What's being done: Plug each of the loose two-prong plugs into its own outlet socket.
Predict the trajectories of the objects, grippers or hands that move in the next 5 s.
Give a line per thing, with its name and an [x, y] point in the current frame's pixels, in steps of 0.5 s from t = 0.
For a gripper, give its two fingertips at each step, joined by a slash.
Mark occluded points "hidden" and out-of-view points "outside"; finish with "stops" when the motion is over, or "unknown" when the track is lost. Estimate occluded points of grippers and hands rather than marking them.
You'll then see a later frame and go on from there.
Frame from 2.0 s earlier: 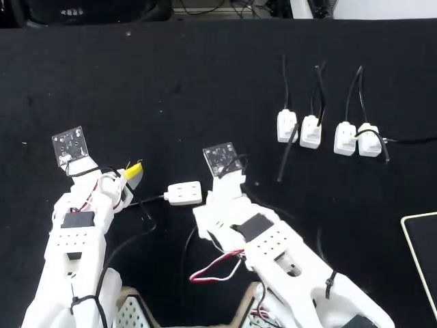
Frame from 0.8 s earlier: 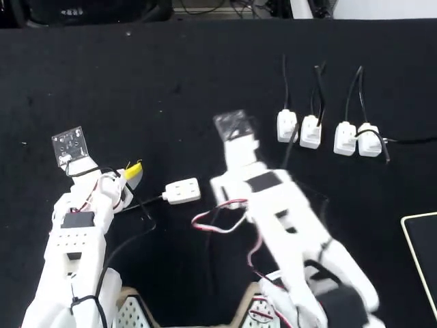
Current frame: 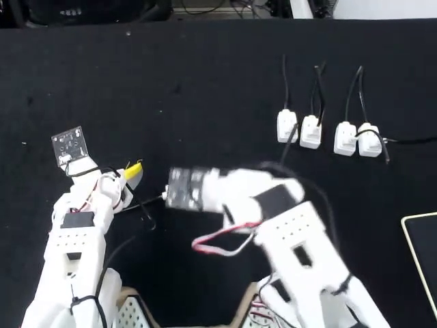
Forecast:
right gripper: [228, 203]/[229, 195] [225, 224]/[229, 217] [227, 229]/[231, 222] [226, 223]/[230, 216] [224, 224]/[226, 217] [221, 251]/[221, 243] [223, 248]/[224, 240] [232, 240]/[234, 233] [229, 230]/[232, 223] [223, 227]/[226, 220] [228, 233]/[232, 226]

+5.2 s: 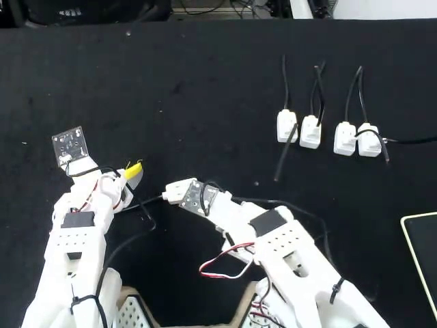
left gripper: [141, 163]/[133, 168] [141, 163]/[133, 168] [141, 163]/[133, 168] [141, 163]/[133, 168] [141, 163]/[133, 168] [142, 163]/[134, 168] [155, 167]/[142, 171] [168, 172]/[149, 175] [175, 175]/[152, 176] [180, 176]/[154, 176] [179, 174]/[151, 175]
right gripper: [228, 234]/[232, 227] [228, 234]/[232, 227] [224, 221]/[229, 215] [221, 230]/[226, 225] [220, 229]/[225, 224] [210, 217]/[216, 211] [195, 205]/[201, 200] [182, 204]/[188, 198] [175, 204]/[180, 199] [175, 202]/[181, 197] [178, 193]/[184, 187]

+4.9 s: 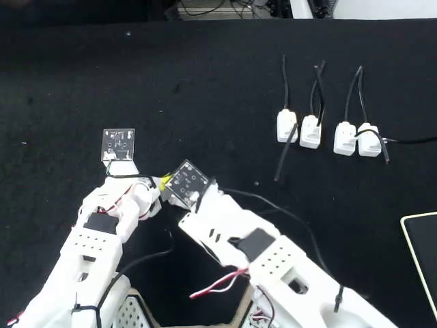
left gripper: [179, 174]/[152, 175] [179, 173]/[150, 174] [180, 171]/[150, 173] [177, 168]/[145, 171] [163, 162]/[129, 166] [149, 156]/[112, 162] [141, 154]/[102, 162] [136, 153]/[95, 162] stops
right gripper: [178, 193]/[184, 187] [181, 192]/[187, 187] [185, 193]/[191, 188] [185, 193]/[192, 187] [188, 193]/[194, 188] [190, 193]/[196, 188] [190, 191]/[196, 186] [189, 188]/[196, 183] [190, 185]/[198, 181] [194, 184]/[202, 180] [195, 185]/[202, 180]

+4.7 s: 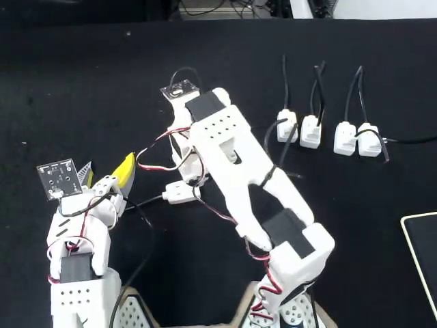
white outlet socket with black cord: [182, 191] [182, 191] [182, 191] [182, 191] [182, 191] [182, 191] [183, 192] [189, 193] [200, 193] [202, 193] [211, 193]
left gripper: [133, 153]/[92, 162] [133, 153]/[92, 162] [133, 153]/[92, 162] [134, 155]/[93, 163] [140, 163]/[103, 171] [145, 171]/[113, 178] [153, 179]/[130, 185] [174, 194]/[160, 195] [189, 203]/[178, 200] [175, 189]/[163, 190] [189, 199]/[180, 198]
right gripper: [196, 184]/[203, 180] [194, 185]/[202, 181] [192, 187]/[200, 182] [196, 189]/[204, 184] [222, 192]/[230, 188] [247, 196]/[256, 193] [272, 199]/[280, 196] [292, 201]/[301, 200] [309, 206]/[317, 206] [309, 208]/[317, 208] [309, 209]/[317, 209]

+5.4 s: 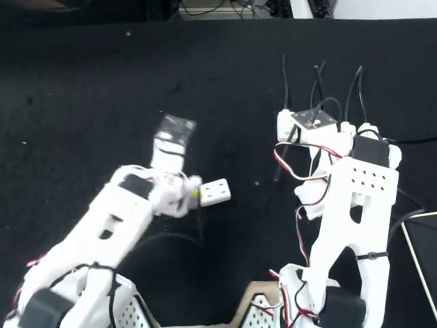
white outlet socket with black cord: [212, 193] [212, 193] [219, 197] [224, 201] stops
left gripper: [197, 197]/[188, 195] [182, 186]/[170, 188] [176, 187]/[167, 190] [163, 190]/[154, 193] [123, 201]/[115, 202] [122, 209]/[114, 210] [126, 211]/[118, 211] [131, 212]/[122, 212] stops
right gripper: [309, 209]/[317, 209] [309, 209]/[317, 209] [303, 208]/[312, 208] [290, 205]/[298, 204] [250, 192]/[258, 188] [238, 186]/[245, 182] [236, 187]/[243, 183] [234, 187]/[242, 183] stops

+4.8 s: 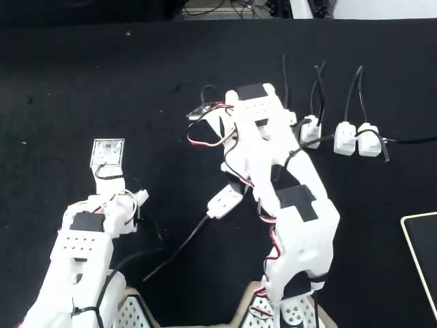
white outlet socket with black cord: [225, 201] [218, 200] [212, 199] [208, 202] [204, 199] stops
two-prong plug with black cord: [239, 187] [233, 186] [227, 186] [228, 196] [221, 192] [218, 189] hidden hidden hidden hidden [192, 168]
left gripper: [133, 213]/[125, 213] [133, 213]/[125, 213] [133, 213]/[125, 213] [133, 213]/[125, 213] [133, 213]/[125, 213] [133, 213]/[125, 213] [132, 213]/[124, 213] [129, 212]/[121, 212] [132, 205]/[124, 205] [148, 172]/[137, 170] [163, 138]/[150, 136]
right gripper: [235, 189]/[242, 185] [229, 189]/[237, 185] [223, 189]/[231, 184] [221, 199]/[230, 195] [214, 195]/[223, 191] [226, 193]/[234, 189] [248, 199]/[256, 195] [249, 206]/[257, 202] [251, 202]/[259, 198] [220, 186]/[227, 182] [189, 171]/[195, 166]

